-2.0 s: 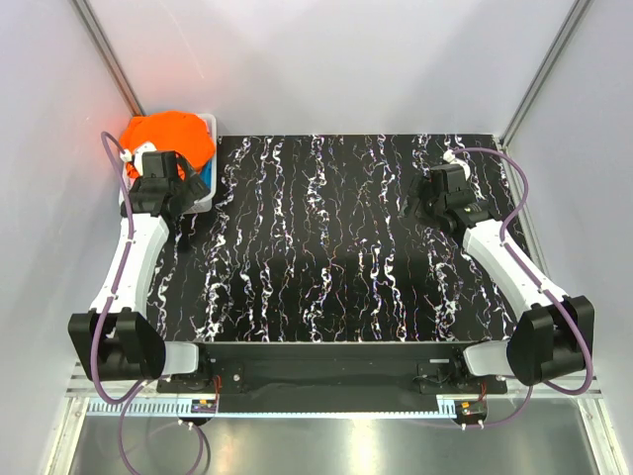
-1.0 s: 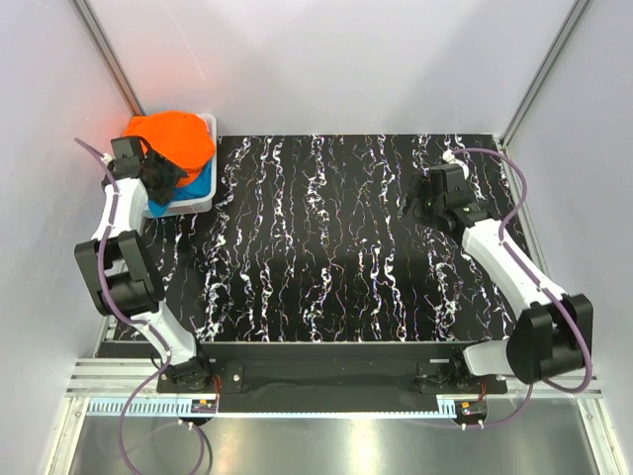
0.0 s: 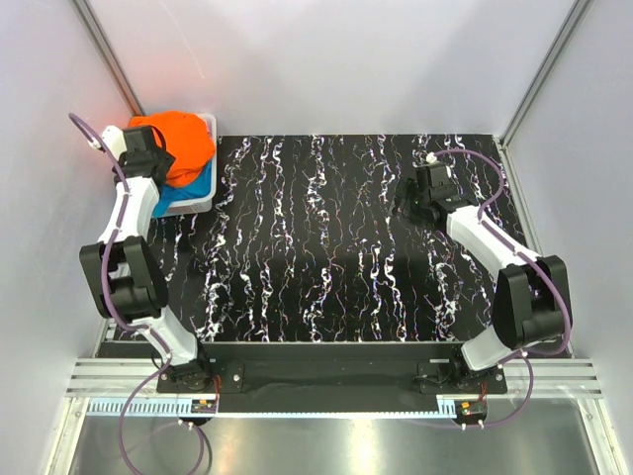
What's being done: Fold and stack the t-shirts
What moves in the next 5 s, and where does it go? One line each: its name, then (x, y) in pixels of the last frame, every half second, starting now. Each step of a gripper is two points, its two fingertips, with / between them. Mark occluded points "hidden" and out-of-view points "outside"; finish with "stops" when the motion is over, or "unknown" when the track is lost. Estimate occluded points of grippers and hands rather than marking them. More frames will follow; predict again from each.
orange t-shirt: (168, 148) (168, 148) (169, 148) (217, 163) (312, 234) (353, 288) stops
robot's left gripper: (149, 180)/(161, 162) (162, 180)/(162, 180) (172, 161)/(172, 161) (276, 144)/(276, 144) (258, 151)/(290, 162) (272, 209)/(291, 206) (311, 262)/(319, 261) (333, 302)/(343, 303) (364, 291)/(374, 293) (361, 299)/(376, 301) (358, 305)/(369, 307)
robot's right gripper: (388, 212)/(414, 222) (387, 213)/(412, 222) (386, 213)/(411, 223) (411, 199)/(437, 212) (421, 200)/(446, 215) (418, 227)/(440, 239) (403, 252)/(422, 261) (394, 266)/(413, 275) (399, 262)/(419, 272) stops

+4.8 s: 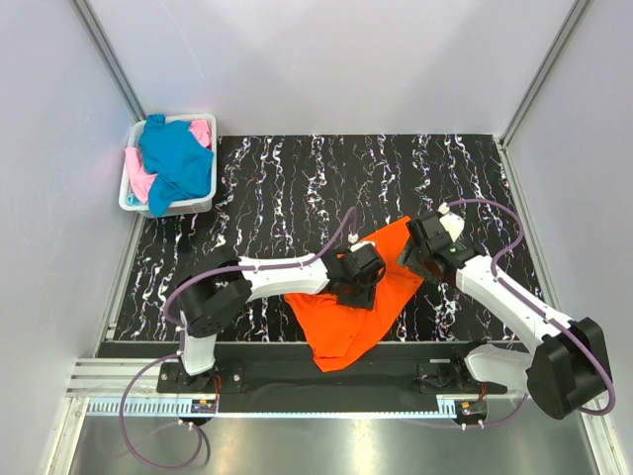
orange t-shirt: (354, 290) (354, 290) (356, 290) (351, 285) (335, 274) (323, 266) (318, 261) (316, 258) (318, 256) (314, 244) (309, 225)
robot's left gripper: (358, 305)/(372, 307) (361, 304)/(361, 304) (346, 280)/(346, 280) (287, 240)/(287, 240) (245, 197)/(245, 197) (239, 185)/(239, 185) (248, 172)/(248, 172) (257, 170)/(257, 170) (255, 168)/(255, 168) (245, 177)/(245, 177) (225, 169)/(225, 169)
robot's right gripper: (402, 262)/(423, 272) (403, 263)/(423, 274) (402, 265)/(423, 276) (402, 266)/(423, 277) (398, 270)/(413, 278) (364, 286)/(378, 290) (316, 306)/(330, 304) (317, 306)/(326, 304) (334, 292)/(334, 292) (380, 248)/(380, 248) (404, 215)/(404, 215)

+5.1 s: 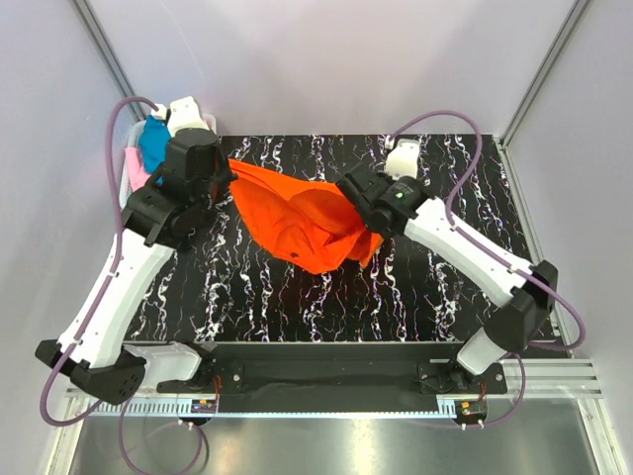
orange t-shirt: (308, 217) (324, 216) (319, 237) (332, 236) (341, 236) (332, 244) (331, 244) (329, 244) (322, 244) (319, 242) (317, 239)
robot's left gripper: (221, 160)/(221, 160) (200, 148)/(200, 148) (235, 137)/(235, 137) (254, 171)/(254, 171) (243, 181)/(243, 181) (243, 188)/(243, 188) (248, 193)/(248, 193) (247, 194)/(247, 194) (244, 195)/(244, 195) (243, 197)/(243, 197) (224, 187)/(224, 187)
robot's right gripper: (408, 201)/(408, 201) (430, 188)/(430, 188) (406, 215)/(406, 215) (426, 217)/(426, 217) (393, 187)/(414, 189) (390, 214)/(402, 216) (367, 245)/(374, 245) (369, 248)/(378, 248) (369, 237)/(377, 237) (380, 222)/(380, 222) (413, 199)/(413, 199)

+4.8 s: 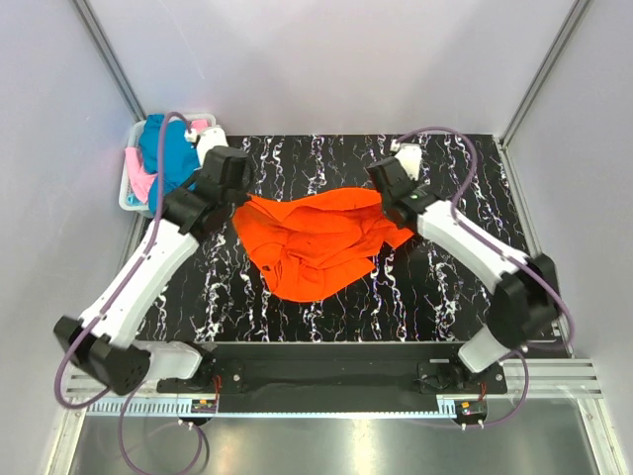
orange t-shirt: (318, 239) (315, 239) (338, 230) (327, 213) (313, 212) (316, 244) (321, 195) (321, 206) (327, 236) (345, 227) (355, 216)
robot's left gripper: (233, 190)/(233, 190) (205, 177)/(205, 177) (182, 125)/(182, 125) (192, 91)/(192, 91) (98, 170)/(98, 170) (168, 114)/(168, 114) (172, 105)/(172, 105) (124, 137)/(124, 137) (200, 75)/(200, 75) (254, 169)/(254, 169) (242, 144)/(270, 135)
robot's right gripper: (399, 203)/(399, 203) (450, 199)/(450, 199) (481, 171)/(481, 171) (474, 148)/(474, 148) (515, 188)/(515, 188) (483, 174)/(483, 174) (482, 159)/(482, 159) (504, 177)/(504, 177) (460, 149)/(460, 149) (440, 164)/(440, 164) (428, 143)/(443, 149)

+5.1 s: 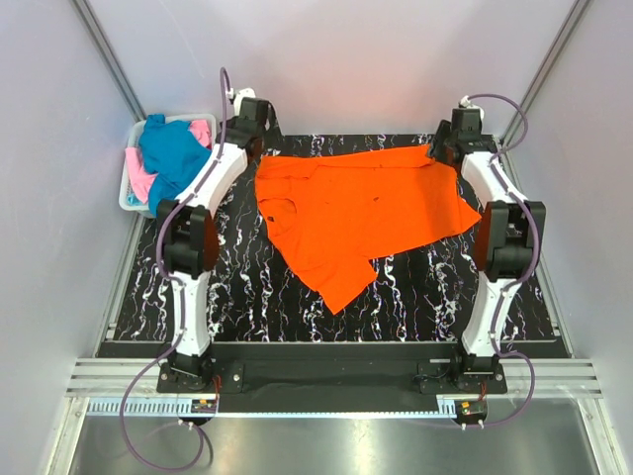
orange t-shirt: (356, 216) (356, 216) (356, 216) (356, 216) (358, 225) (363, 237) (363, 237) (363, 238) (361, 240) (355, 251) (344, 266)
robot's left gripper: (244, 150)/(274, 141) (302, 233)/(330, 225) (320, 249)/(348, 243) (304, 265)/(332, 262) (287, 275)/(316, 272) (263, 295)/(291, 291) (264, 287)/(291, 281) (287, 270)/(314, 267) (289, 273)/(314, 270) (273, 290)/(299, 286) (253, 308)/(280, 302)
robot's right gripper: (429, 152)/(445, 158) (434, 207)/(448, 213) (425, 211)/(438, 216) (422, 221)/(434, 226) (424, 245)/(435, 250) (426, 274)/(435, 280) (421, 272)/(430, 279) (422, 251)/(434, 257) (422, 259)/(433, 264) (405, 277)/(414, 282) (417, 300)/(422, 303)

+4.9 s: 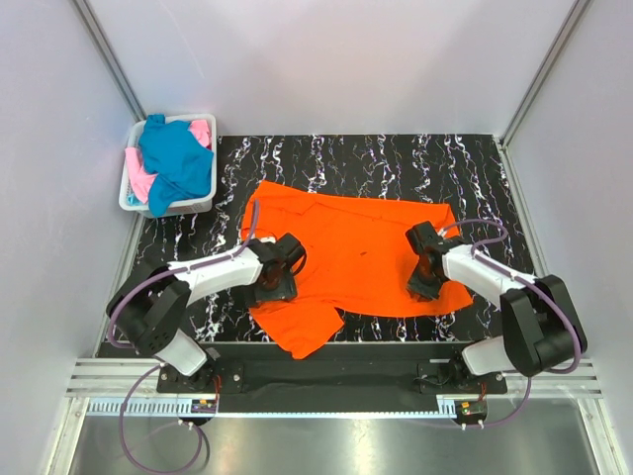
robot's left gripper: (259, 306)/(285, 300) (247, 294)/(277, 289) (243, 243)/(267, 232) (252, 192)/(260, 187) (236, 199)/(246, 192) (243, 203)/(250, 198) (248, 202)/(248, 202) (246, 202)/(246, 202) (231, 208)/(235, 205) (226, 209)/(230, 207) (237, 207)/(241, 204)
robot's right gripper: (413, 296)/(419, 299) (423, 281)/(430, 286) (408, 237)/(425, 244) (399, 217)/(415, 223) (410, 208)/(426, 217) (407, 212)/(422, 220) (407, 213)/(422, 221) stops

